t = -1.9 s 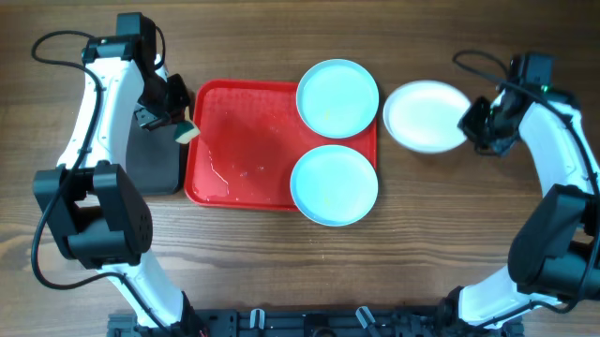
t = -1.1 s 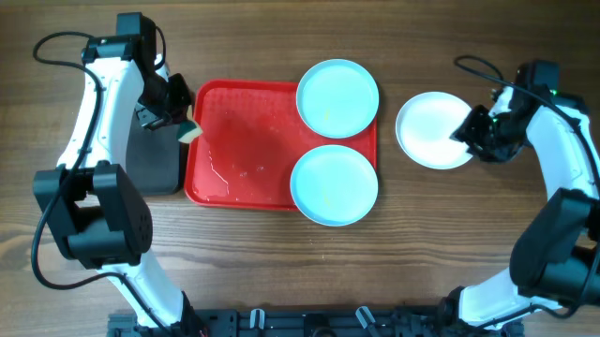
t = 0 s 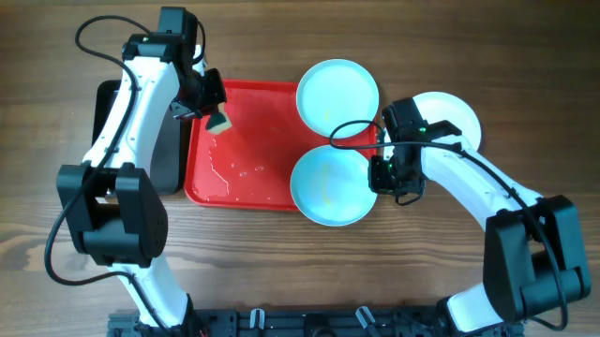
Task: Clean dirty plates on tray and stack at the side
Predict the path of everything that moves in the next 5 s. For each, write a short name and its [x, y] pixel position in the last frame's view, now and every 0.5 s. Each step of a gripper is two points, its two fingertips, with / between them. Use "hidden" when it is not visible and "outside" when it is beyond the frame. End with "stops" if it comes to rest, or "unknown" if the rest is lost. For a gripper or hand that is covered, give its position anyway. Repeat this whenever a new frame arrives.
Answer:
light blue plate: [334, 185] [322, 182] [270, 168] [252, 164] [250, 163] [250, 159] [252, 155] [254, 154] [250, 152] [244, 159] [245, 163]
green and yellow sponge: [217, 121] [217, 121] [217, 121] [217, 121] [219, 127] [229, 148] [246, 164] [260, 166] [261, 155] [247, 162] [242, 175]
robot's left gripper: [214, 110]/[214, 110] [214, 110]/[214, 110] [214, 110]/[214, 110] [214, 110]/[214, 110] [214, 112]/[214, 112] [234, 135]/[234, 135] [242, 155]/[242, 155] [267, 157]/[267, 157] [262, 141]/[262, 141] [240, 154]/[240, 154] [242, 177]/[242, 177]
robot's right gripper: [377, 188]/[381, 189] [370, 186]/[370, 186] [309, 156]/[309, 156] [295, 162]/[300, 163] [292, 160]/[292, 160] [291, 155]/[292, 155] [291, 153]/[292, 153] [293, 151]/[294, 151] [293, 149]/[293, 149] [284, 153]/[285, 153] [284, 154]/[284, 154]

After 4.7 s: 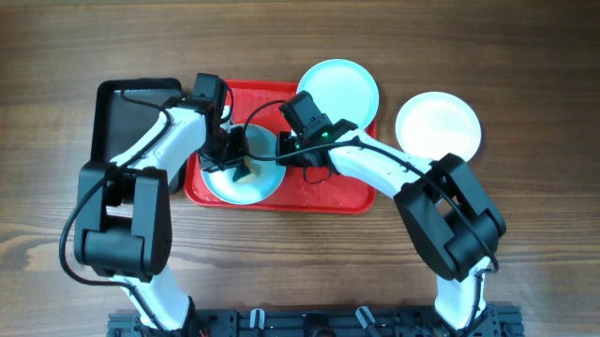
light blue plate: [244, 164] [245, 163] [248, 153] [246, 151] [241, 159] [240, 161] [239, 162] [239, 163] [239, 163] [239, 164] [244, 157]
green and yellow sponge: [242, 169] [242, 179] [246, 168] [253, 161] [259, 163] [258, 165] [255, 166] [251, 167] [229, 177] [226, 171] [237, 148]
robot's left gripper: [241, 164]/[241, 164] [242, 177]/[243, 177] [251, 155]/[251, 155] [220, 152]/[220, 152] [251, 161]/[251, 161] [249, 138]/[249, 138] [220, 163]/[220, 163] [252, 158]/[252, 158] [227, 148]/[227, 148] [217, 181]/[217, 181] [229, 115]/[229, 115]

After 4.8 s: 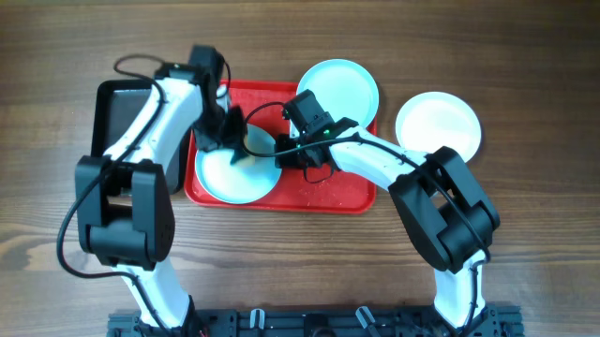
light blue plate: [238, 164] [254, 147] [269, 131] [290, 115] [294, 115] [304, 125] [355, 127] [407, 128] [438, 129] stops
green and yellow sponge: [241, 154] [230, 140] [219, 127] [215, 122] stops
robot's left gripper: [238, 147]/[238, 147] [207, 106]/[207, 106] [210, 112]/[210, 112] stops
robot's right gripper: [279, 160]/[279, 160] [282, 162]/[282, 162] [313, 133]/[314, 133] [325, 119]/[325, 119] [327, 116]/[328, 116] [344, 119]/[344, 119] [473, 118]/[473, 118] [491, 137]/[492, 137] [455, 127]/[476, 140] [368, 103]/[381, 109] [360, 132]/[367, 136]

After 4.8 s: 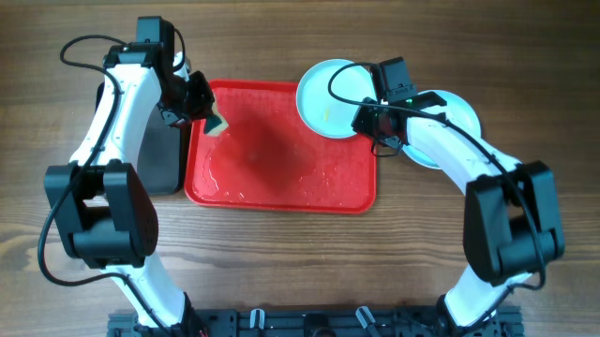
light blue plate: [337, 98] [321, 114] [276, 155] [273, 154] [273, 154] [264, 150] [257, 148] [252, 147] [248, 147] stops
green and yellow sponge: [215, 122] [215, 122] [215, 122] [214, 122] [214, 122] [218, 122] [222, 125] [229, 142] [233, 156] [232, 152] [231, 148]
robot's left gripper: [209, 114]/[209, 114] [209, 114]/[209, 114] [209, 114]/[209, 114] [209, 114]/[209, 114] [209, 113]/[209, 113] [209, 113]/[209, 113] [220, 116]/[221, 116] [226, 123]/[226, 123] [233, 152]/[233, 152] [267, 151]/[267, 151] [250, 130]/[251, 130]
robot's right gripper: [360, 124]/[371, 130] [356, 131]/[356, 131] [305, 166]/[317, 168] [307, 135]/[323, 129] [310, 140]/[320, 134] [308, 132]/[309, 132] [293, 148]/[293, 148] [288, 146]/[289, 146] stops

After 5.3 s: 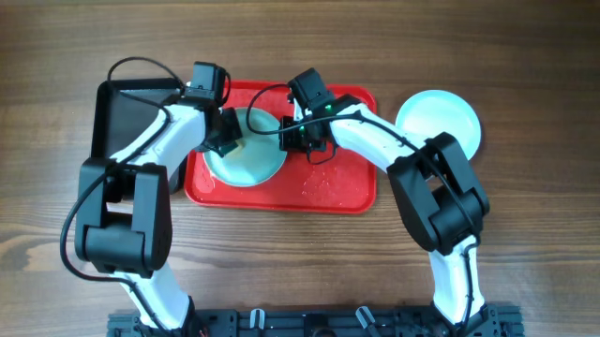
light blue plate: [246, 147] [243, 151] [243, 151] [243, 154] [247, 157] [247, 151] [252, 157] [297, 136] [326, 110] [337, 98] [337, 108]
green and yellow sponge: [231, 146] [230, 150] [232, 150] [226, 161] [234, 170] [255, 150] [231, 107] [226, 118] [232, 126] [235, 128] [236, 128]
robot's left gripper: [224, 139]/[224, 139] [262, 164]/[262, 164] [259, 137]/[260, 137] [216, 160]/[217, 160] [229, 169]/[230, 169] [259, 147]/[259, 147] [223, 85]/[223, 85] [222, 113]/[222, 113] [233, 124]/[233, 124] stops
robot's right gripper: [285, 145]/[285, 146] [285, 147]/[285, 147] [286, 145]/[286, 145] [282, 149]/[282, 149] [283, 149]/[283, 149] [286, 147]/[287, 147] [287, 152]/[287, 152] [338, 126]/[339, 126] [365, 104]/[366, 104] [365, 94]/[365, 94] [366, 112]/[366, 112]

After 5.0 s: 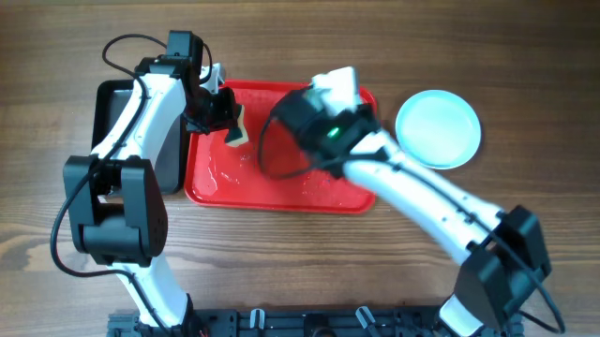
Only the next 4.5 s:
light blue plate: [337, 108] [391, 96] [417, 115] [438, 129] stops
green and yellow sponge: [236, 128] [233, 128] [233, 128] [225, 130] [183, 142] [142, 153] [138, 144] stops
robot's left gripper: [234, 124]/[234, 124] [232, 124]/[232, 124] [232, 124]/[232, 124] [229, 128]/[230, 128] [152, 116]/[152, 116] [127, 145]/[142, 136] [107, 132]/[146, 105] [89, 107]/[131, 76] stops
robot's right gripper: [366, 112]/[366, 112] [440, 99]/[440, 99] [482, 134]/[482, 134] [454, 125]/[481, 145] [379, 109]/[412, 116] [360, 117]/[393, 121] [365, 102]/[402, 104] [399, 94]/[454, 93] [412, 89]/[470, 90] [434, 141]/[486, 142]

